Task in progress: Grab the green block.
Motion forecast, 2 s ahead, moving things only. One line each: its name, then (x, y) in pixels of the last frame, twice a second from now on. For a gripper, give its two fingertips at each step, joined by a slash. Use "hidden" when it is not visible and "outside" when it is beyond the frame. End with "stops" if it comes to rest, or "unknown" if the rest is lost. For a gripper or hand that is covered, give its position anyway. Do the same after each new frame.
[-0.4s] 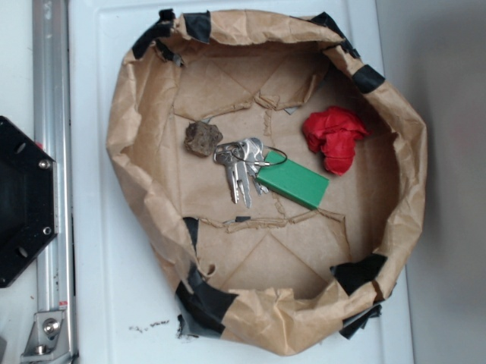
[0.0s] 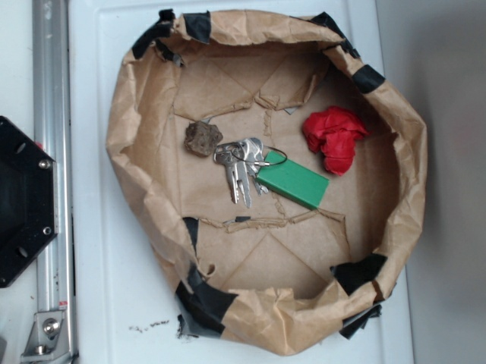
black robot gripper: outside outside (232, 141)/(305, 152) (273, 151)/(337, 163) (313, 161)/(368, 174)

